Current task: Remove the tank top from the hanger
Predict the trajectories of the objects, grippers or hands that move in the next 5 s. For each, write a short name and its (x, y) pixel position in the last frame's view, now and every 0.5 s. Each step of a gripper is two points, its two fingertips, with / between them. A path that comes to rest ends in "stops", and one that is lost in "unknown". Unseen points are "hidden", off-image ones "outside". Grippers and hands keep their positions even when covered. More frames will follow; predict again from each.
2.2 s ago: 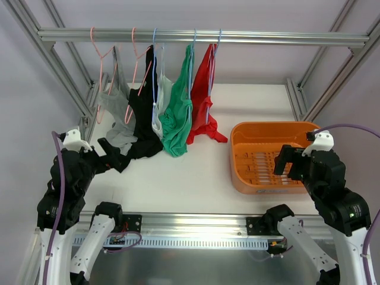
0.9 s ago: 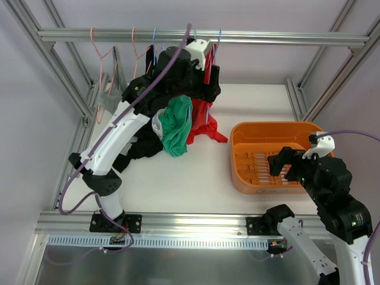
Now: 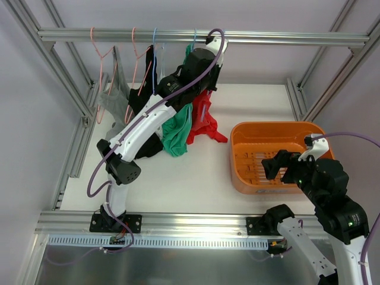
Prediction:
red tank top: (204, 107) (208, 106) (209, 107) (210, 104) (208, 108) (189, 133) (175, 156) (181, 167) (183, 165) (188, 162) (188, 165)
blue wire hanger: (212, 74) (214, 75) (216, 74) (219, 70) (214, 76) (179, 101) (155, 126) (181, 141) (181, 140) (183, 141) (208, 114)
robot's left gripper: (215, 75)/(216, 76) (214, 72)/(214, 72) (218, 70)/(219, 70) (225, 63)/(226, 63) (220, 68)/(220, 68) (202, 92)/(203, 92) (141, 125)/(141, 126) (185, 140)/(186, 141) (181, 137)/(182, 137) (182, 141)/(182, 141) (179, 137)/(180, 138)
robot's right gripper: (264, 160)/(286, 160) (263, 159)/(286, 159) (263, 159)/(286, 159) (263, 159)/(286, 159) (263, 159)/(285, 159) (257, 157)/(279, 155) (236, 150)/(247, 141) (216, 131)/(226, 126) (214, 132)/(219, 130) (236, 118)/(236, 118) (232, 123)/(232, 123)

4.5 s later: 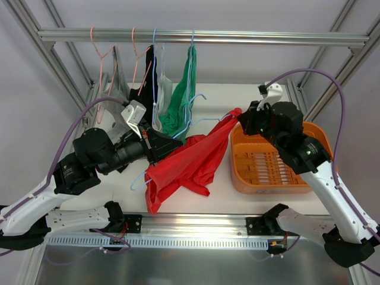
red tank top: (188, 162) (188, 165) (188, 168) stops
blue wire hanger: (183, 141) (210, 112) (231, 90) (226, 86) (206, 95) (215, 97) (216, 76) (218, 66) (219, 69) (220, 72) (218, 72)
robot's left gripper: (182, 141)/(182, 142) (180, 135)/(181, 135) (230, 104)/(230, 104) (224, 94)/(224, 94) (185, 114)/(186, 115) (222, 101)/(223, 101) (226, 73)/(226, 73) (220, 68)/(220, 68) (218, 77)/(222, 76) (189, 74)/(216, 77) (134, 113)/(157, 120)
robot's right gripper: (239, 116)/(239, 116) (231, 125)/(231, 125) (216, 160)/(216, 160) (207, 175)/(212, 173) (214, 166)/(231, 160) (244, 156)/(263, 150) (245, 158)/(265, 152) (241, 159)/(261, 154) (231, 162)/(250, 156) (210, 166)/(226, 157) (188, 180)/(201, 163)

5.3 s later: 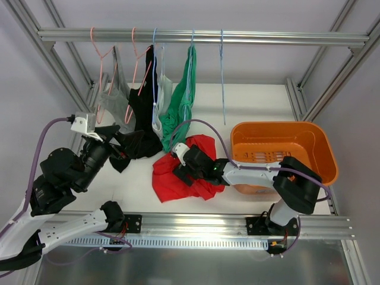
red tank top: (188, 169) (179, 170) (196, 181) (223, 153) (261, 141) (268, 159) (262, 164) stops
blue wire hanger: (222, 72) (214, 72) (220, 72) (217, 72) (220, 72) (215, 72) (216, 72) (221, 72) (216, 72) (220, 72) (216, 72)
robot's left gripper: (119, 125)/(143, 130) (116, 140)/(139, 147) (111, 153)/(134, 158) (95, 154)/(118, 155) (99, 153)/(122, 154) (109, 148)/(133, 150) (140, 114)/(166, 119) (178, 79)/(200, 83) (188, 76)/(189, 76) (185, 75)/(185, 75) (182, 66)/(182, 66)
robot's right gripper: (184, 176)/(196, 160) (175, 176)/(181, 169) (194, 177)/(195, 176) (226, 136)/(227, 135) (278, 121)/(279, 120) (273, 148)/(277, 149) (273, 134)/(296, 141) (259, 148)/(280, 148) (256, 153)/(275, 151) stops

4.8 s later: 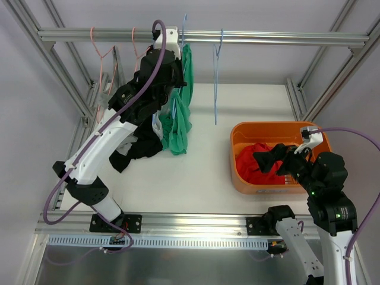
green tank top: (178, 107) (183, 115) (177, 134) (176, 151) (176, 153) (176, 156) (179, 167) (182, 171) stops
blue wire hanger: (180, 66) (187, 90) (160, 117) (163, 142) (160, 152) (170, 149) (210, 121) (212, 90) (188, 82) (174, 102) (173, 114)
robot's left gripper: (181, 67)/(181, 67) (187, 87)/(188, 87) (154, 118)/(154, 118) (155, 149)/(155, 150) (153, 156)/(153, 156) (142, 161)/(143, 162) (182, 133)/(183, 133) (200, 109)/(200, 110) (181, 107)/(182, 107) (149, 117)/(149, 117) (174, 117)/(174, 117)
robot's right gripper: (255, 153)/(274, 150) (246, 158)/(262, 151) (226, 155)/(234, 142) (198, 134)/(203, 129) (210, 123)/(210, 123) (210, 118)/(210, 118) (208, 145)/(208, 145) (202, 176)/(208, 170) (201, 173)/(210, 165) (206, 172)/(217, 161) (209, 171)/(222, 159)

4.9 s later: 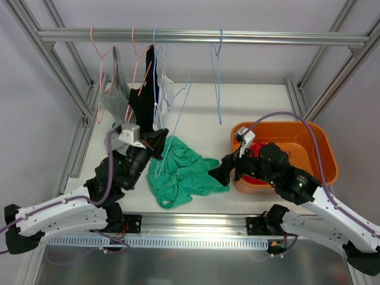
green tank top: (182, 174) (182, 174) (182, 174) (182, 174) (182, 174) (182, 173) (182, 173) (187, 188) (199, 176) (235, 148) (269, 146)
blue wire hanger: (170, 120) (185, 91) (197, 70) (200, 73) stops
robot's left gripper: (167, 128)/(167, 128) (193, 81)/(194, 82) (198, 73)/(199, 73) (183, 80)/(208, 81) (117, 109)/(142, 107) (113, 137)/(138, 140) (117, 146)/(141, 150) (116, 147)/(140, 152) (113, 148)/(137, 151) (107, 148)/(131, 151) (107, 148)/(131, 151)
robot's right gripper: (209, 172)/(222, 160) (210, 168)/(224, 156) (211, 169)/(225, 157) (203, 171)/(218, 159) (182, 180)/(195, 165) (175, 177)/(182, 158) (169, 175)/(176, 157) (180, 187)/(180, 187) (193, 165)/(193, 165) (250, 120)/(250, 120) (292, 110)/(293, 110)

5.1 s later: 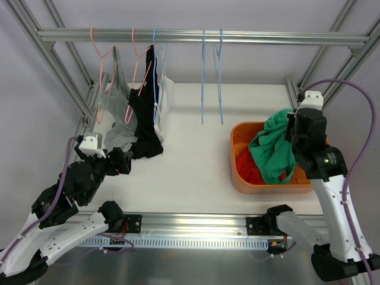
green tank top: (277, 148) (278, 160) stops
white tank top: (162, 103) (162, 103) (162, 103) (162, 103) (162, 104) (157, 100) (158, 112) (155, 132) (153, 153) (153, 157) (154, 156)
blue wire hanger: (156, 74) (156, 74) (156, 74) (157, 74) (158, 74) (152, 67) (152, 90) (146, 117) (141, 143) (140, 148) (141, 147)
robot's left gripper: (107, 149)/(131, 151) (105, 142)/(129, 144) (129, 95)/(157, 97) (145, 79)/(162, 80) (159, 78)/(159, 78) (156, 68)/(156, 68) (156, 89)/(157, 89) (144, 130)/(144, 130) (139, 154)/(139, 154) (141, 153)/(141, 153) (144, 152)/(144, 152)
robot's right gripper: (296, 126)/(296, 126) (278, 156)/(292, 160) (280, 129)/(304, 134) (256, 143)/(274, 139) (251, 144)/(267, 141) (251, 144)/(266, 140) (244, 144)/(256, 138) (208, 150)/(213, 137) (177, 129)/(183, 122) (176, 128)/(182, 121) (175, 126)/(180, 120)

